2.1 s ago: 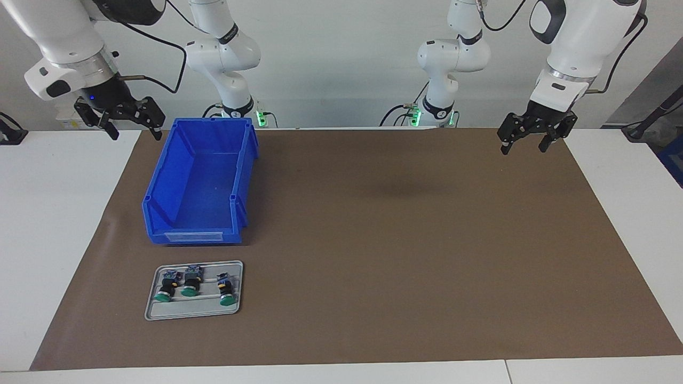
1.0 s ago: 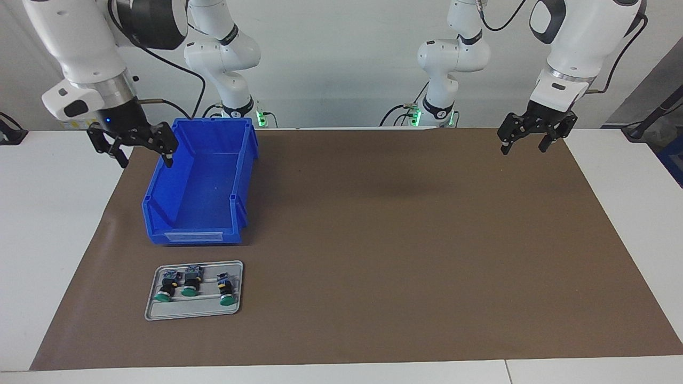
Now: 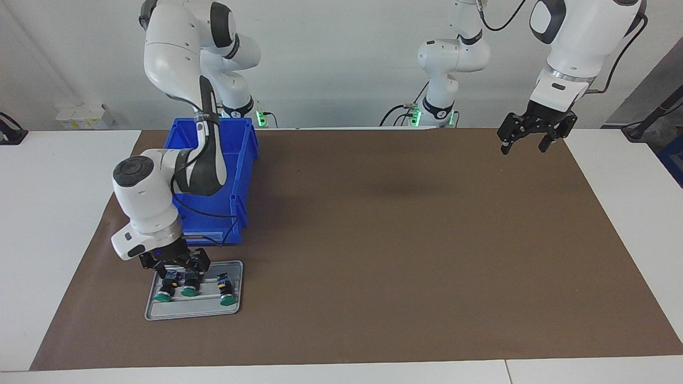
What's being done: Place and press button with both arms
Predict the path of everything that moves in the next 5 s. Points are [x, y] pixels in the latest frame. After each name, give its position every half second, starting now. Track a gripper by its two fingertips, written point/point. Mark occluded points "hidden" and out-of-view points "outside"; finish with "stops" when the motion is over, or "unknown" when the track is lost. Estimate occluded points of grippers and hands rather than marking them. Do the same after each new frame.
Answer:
green push button: [192, 281] [192, 281] [192, 281] [191, 273] [190, 265] [214, 251] [299, 226] [327, 228] [355, 230] [363, 230] [363, 230]
robot's left gripper: [504, 152]/[540, 149] [504, 152]/[540, 149] [504, 152]/[540, 149] [504, 152]/[540, 149] [504, 152]/[540, 149] [504, 152]/[540, 149] [504, 152]/[540, 149] [503, 152]/[539, 150] [500, 152]/[535, 150] [485, 151]/[521, 151] [457, 147]/[494, 154]
robot's right gripper: [165, 276]/[199, 278] [172, 281]/[204, 283] [182, 283]/[207, 285] [186, 283]/[200, 284] [178, 275]/[191, 279] [210, 249]/[217, 260] [303, 224]/[306, 236] [357, 224]/[360, 235] [359, 228]/[362, 239] [332, 223]/[343, 246] [233, 207]/[255, 228]

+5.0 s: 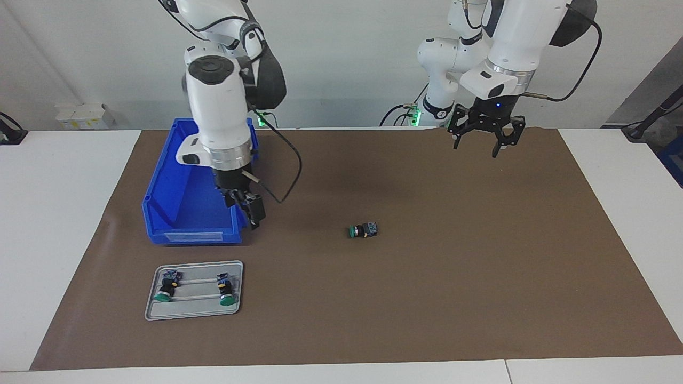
robot's left gripper: [455, 147]/[491, 155] [400, 160]/[429, 173] [381, 178]/[398, 193] [369, 186]/[381, 202] [357, 201]/[366, 217] [351, 218]/[361, 233] [352, 223]/[361, 238] [351, 223]/[359, 238] [348, 222]/[356, 237] [350, 222]/[359, 237] [350, 215]/[359, 231]
robot's right gripper: [230, 207]/[252, 227] [152, 180]/[182, 194] [119, 163]/[156, 171] [117, 152]/[157, 157] [116, 150]/[156, 154] [115, 150]/[154, 154] [118, 150]/[157, 154] [116, 150]/[155, 155] [124, 148]/[164, 152] [125, 143]/[165, 146] [127, 143]/[167, 146]

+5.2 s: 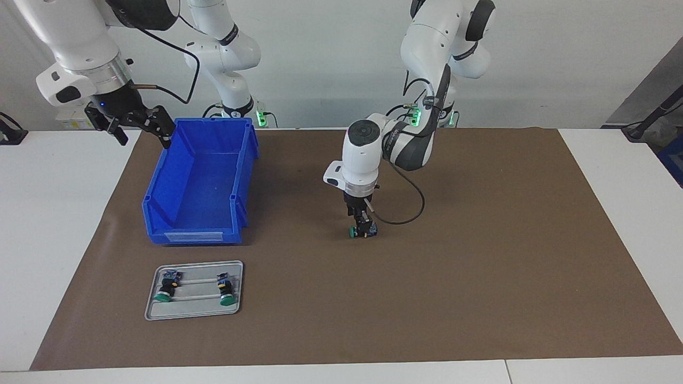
green push button: [363, 230] [363, 230] [361, 231] [360, 231] [360, 230] [360, 229] [360, 228] [372, 234] [401, 241] [427, 238] [445, 229]
robot's left gripper: [350, 215]/[358, 231] [347, 215]/[355, 231] [345, 219]/[353, 234] [344, 220]/[353, 235] [345, 221]/[353, 236] [344, 222]/[351, 236] [345, 224]/[349, 234] [352, 229]/[356, 239] [385, 245]/[392, 255] [407, 237]/[415, 248] [426, 227]/[434, 239]

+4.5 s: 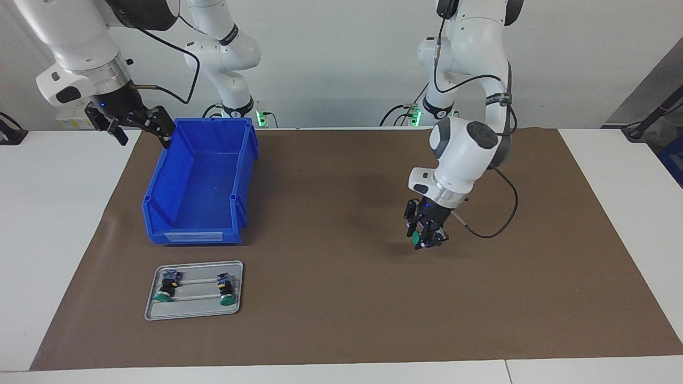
green push button: [427, 238] [445, 229] [453, 218] [454, 212] [454, 207] [469, 199] [471, 188] [447, 184] [410, 178] [394, 190] [381, 203]
robot's left gripper: [407, 237]/[415, 248] [426, 227]/[434, 239] [436, 216]/[444, 228] [434, 210]/[444, 222] [435, 204]/[445, 217] [450, 196]/[463, 209] [452, 184]/[464, 197] [430, 177]/[439, 189] [396, 169]/[401, 182] [382, 178]/[386, 190] [370, 194]/[372, 205]

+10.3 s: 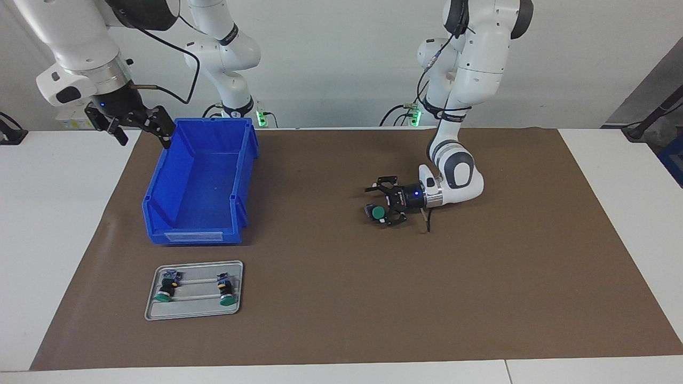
robot's left gripper: [365, 192]/[371, 219] [360, 190]/[366, 217] [359, 188]/[364, 216] [359, 187]/[364, 214] [359, 185]/[364, 212] [362, 189]/[369, 218] [362, 199]/[374, 230] [365, 204]/[377, 235] [393, 203]/[405, 232] [431, 203]/[438, 229] [462, 203]/[463, 228]

